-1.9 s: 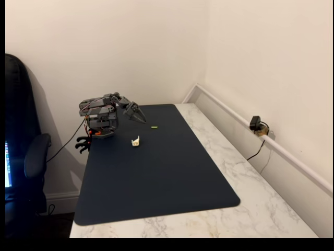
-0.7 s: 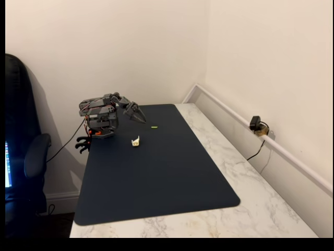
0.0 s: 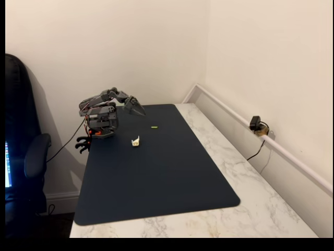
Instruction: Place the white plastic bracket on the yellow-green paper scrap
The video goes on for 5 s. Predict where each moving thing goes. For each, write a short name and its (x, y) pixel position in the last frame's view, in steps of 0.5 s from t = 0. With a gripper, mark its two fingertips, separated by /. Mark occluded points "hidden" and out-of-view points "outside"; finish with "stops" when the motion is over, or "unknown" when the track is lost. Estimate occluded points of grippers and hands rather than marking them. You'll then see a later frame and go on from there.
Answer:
grey robot gripper: (144, 116)/(146, 115) (145, 105)/(147, 104) (147, 99)/(150, 98) (143, 104)/(151, 101) (136, 117)/(147, 113) (128, 130)/(142, 126) (126, 137)/(141, 132) (125, 141)/(142, 137) (129, 144)/(146, 139) (131, 144)/(141, 142) (133, 143)/(141, 139)

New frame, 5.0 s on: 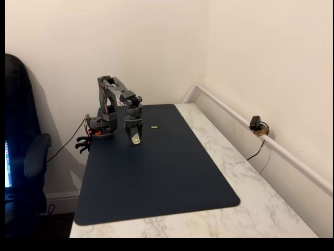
white plastic bracket: (136, 139) (143, 129) (151, 119) (156, 113) (157, 117) (155, 120) (153, 122) stops
grey robot gripper: (133, 143)/(141, 139) (140, 133)/(148, 130) (147, 122)/(155, 120) (153, 116)/(159, 113) (154, 120)/(159, 118) (153, 123)/(157, 120) (152, 125)/(156, 121) (152, 123)/(155, 120) (152, 115)/(155, 113) (151, 116)/(153, 114) (148, 121)/(150, 120)

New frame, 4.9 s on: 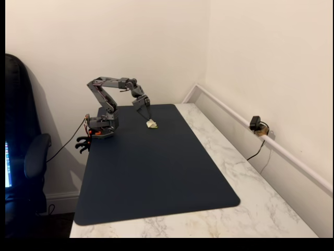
grey robot gripper: (149, 120)/(151, 119) (146, 124)/(148, 123) stops

